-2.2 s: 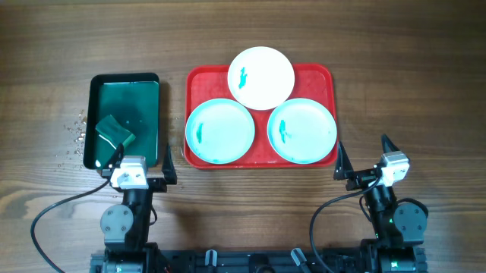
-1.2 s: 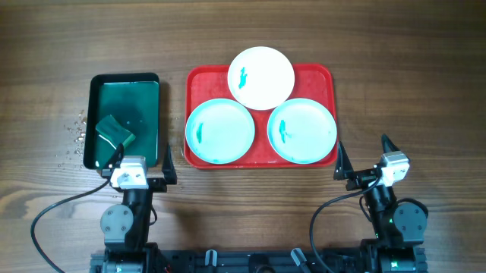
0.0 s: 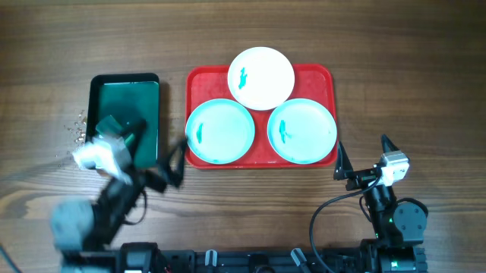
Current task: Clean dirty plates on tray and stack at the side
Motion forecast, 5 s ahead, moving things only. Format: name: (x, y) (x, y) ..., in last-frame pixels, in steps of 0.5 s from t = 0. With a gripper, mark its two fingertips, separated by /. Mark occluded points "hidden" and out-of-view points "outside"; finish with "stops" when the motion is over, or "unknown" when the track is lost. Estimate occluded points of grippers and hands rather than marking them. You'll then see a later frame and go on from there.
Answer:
robot's left gripper: (142, 116)/(182, 130) (102, 110)/(136, 88) (102, 143)/(124, 115) (119, 141)/(122, 138) (107, 142)/(128, 115) (113, 131)/(120, 123) (103, 134)/(117, 118) (100, 143)/(121, 117) (125, 134)/(125, 134) (100, 138)/(121, 111) (102, 135)/(115, 119)

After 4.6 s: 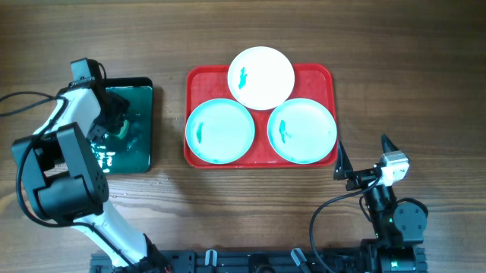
green sponge: (115, 127) (115, 127) (113, 125) (114, 127) (114, 125) (115, 118) (118, 112) (158, 102) (214, 127) (221, 134) (221, 134)
robot's left gripper: (101, 134)/(118, 113) (99, 142)/(120, 116) (124, 133)/(124, 132) (109, 136)/(121, 121) (115, 131)/(115, 131) (109, 105)/(109, 105) (121, 129)/(122, 129) (159, 101)/(159, 101) (227, 132)/(227, 132) (203, 141)/(236, 134) (143, 117)/(180, 99)

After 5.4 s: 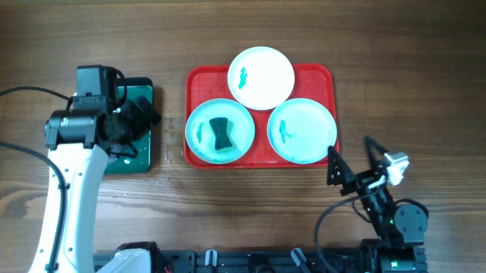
robot's left gripper: (122, 143)/(154, 116) (123, 143)/(155, 117) (123, 144)/(155, 117) (123, 144)/(155, 117) (123, 144)/(155, 117) (123, 144)/(155, 117) (123, 144)/(155, 117) (124, 137)/(154, 110) (162, 139)/(186, 123) (206, 131)/(214, 127) (217, 135)/(224, 132)
robot's right gripper: (329, 147)/(361, 137) (344, 162)/(352, 138) (321, 113)/(355, 110) (249, 97)/(269, 93) (253, 111)/(262, 111) (248, 116)/(258, 115) (250, 127)/(260, 125) (249, 126)/(259, 125) (252, 123)/(253, 123) stops

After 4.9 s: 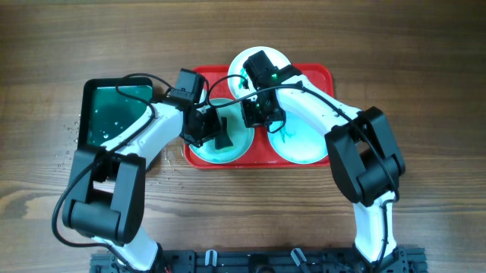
green sponge: (221, 134) (213, 136) (199, 132) (208, 127) (192, 133) (151, 130) (121, 140) stops
light blue plate: (220, 130) (220, 130) (217, 130) (218, 131) (219, 131) (229, 125) (234, 106) (219, 104) (229, 96) (292, 76) (362, 78)
robot's left gripper: (215, 135)/(224, 132) (207, 134)/(207, 134) (185, 125)/(185, 124) (208, 125)/(208, 125) (180, 131)/(180, 131) (146, 118)/(146, 118) (104, 137)/(104, 137) stops
robot's right gripper: (252, 123)/(252, 123) (251, 124)/(252, 124) (250, 126)/(251, 126) (250, 126)/(251, 126) (250, 127)/(250, 127) (259, 123)/(259, 123) (263, 92)/(264, 92) (229, 85)/(229, 85) (232, 84)/(233, 84) (339, 65)/(340, 65) (401, 100)/(401, 100)

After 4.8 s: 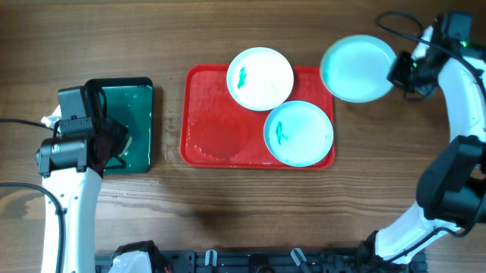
green sponge: (120, 142) (120, 142) (124, 140) (126, 140) (127, 140) (127, 140) (127, 140) (131, 139) (168, 131) (205, 116) (214, 126)
light blue plate: (358, 68) (369, 96) stops
white plate: (260, 79) (260, 79) (260, 79) (260, 79) (260, 79) (260, 79) (257, 80) (226, 109) (216, 120) stops
robot's left gripper: (107, 138)/(107, 138) (107, 138)/(107, 138) (109, 135)/(110, 135) (113, 136)/(113, 136) (113, 136)/(113, 136) (113, 136)/(114, 136) (113, 136)/(114, 136) (119, 133)/(119, 133) (163, 122)/(163, 122) (206, 110)/(206, 110) (207, 121)/(207, 121)
robot's right gripper: (394, 82)/(394, 82) (384, 89)/(400, 102) (285, 81)/(312, 82) (275, 80)/(304, 79) (279, 85)/(311, 87) (276, 69)/(306, 70) (278, 77)/(289, 77) (255, 101)/(255, 101) (249, 115)/(249, 114) stops

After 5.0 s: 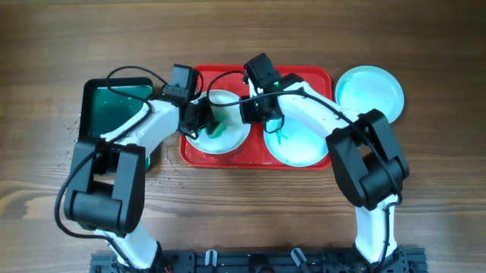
green sponge: (214, 126) (193, 119) (214, 124) (185, 124) (133, 133) (119, 140) (119, 140) (119, 140) (121, 140) stops
white plate: (217, 121) (217, 121) (217, 122) (216, 122) (229, 108) (213, 88) (246, 83) (326, 85) (370, 92) stops
robot's left gripper: (207, 121)/(207, 121) (188, 112)/(188, 112) (211, 118)/(211, 118) (177, 118)/(177, 118) (120, 119)/(120, 119) (103, 132)/(103, 132) (104, 134)/(104, 134) (104, 135)/(104, 134) (105, 134)/(105, 134) (109, 132)/(109, 132) (109, 132)/(110, 132)
robot's right gripper: (249, 117)/(249, 117) (248, 117)/(249, 117) (248, 117)/(249, 117) (248, 118)/(248, 118) (261, 92)/(261, 92) (231, 66)/(231, 66) (237, 71)/(237, 70) (381, 75)/(381, 75) (396, 104)/(412, 117) (337, 98)/(356, 106) (325, 126)/(338, 127)

